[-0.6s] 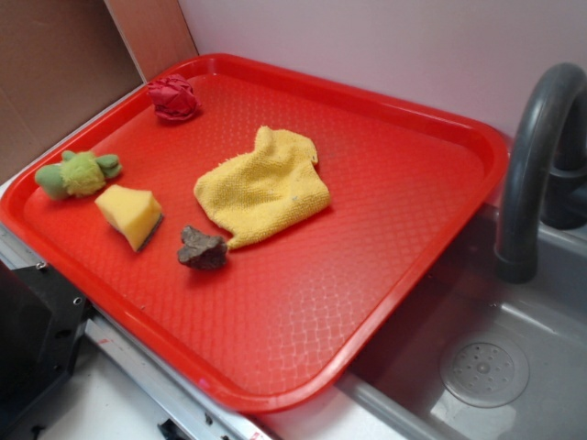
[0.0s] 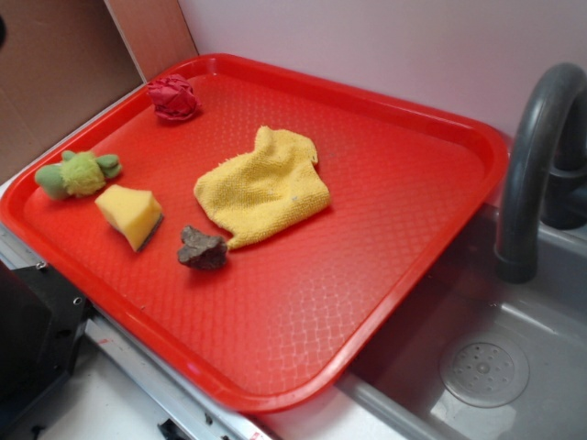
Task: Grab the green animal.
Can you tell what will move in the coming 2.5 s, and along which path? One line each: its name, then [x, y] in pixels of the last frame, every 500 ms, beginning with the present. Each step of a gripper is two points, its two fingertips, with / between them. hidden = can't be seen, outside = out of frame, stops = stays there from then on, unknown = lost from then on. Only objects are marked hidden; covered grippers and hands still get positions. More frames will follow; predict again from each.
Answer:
green plush turtle: [78, 174] [78, 174] [78, 174] [73, 172] [65, 168] [58, 164]
robot's right gripper: outside outside [16, 105]/[17, 145] [44, 134]/[51, 178] [82, 167]/[83, 208] [68, 173]/[75, 199]

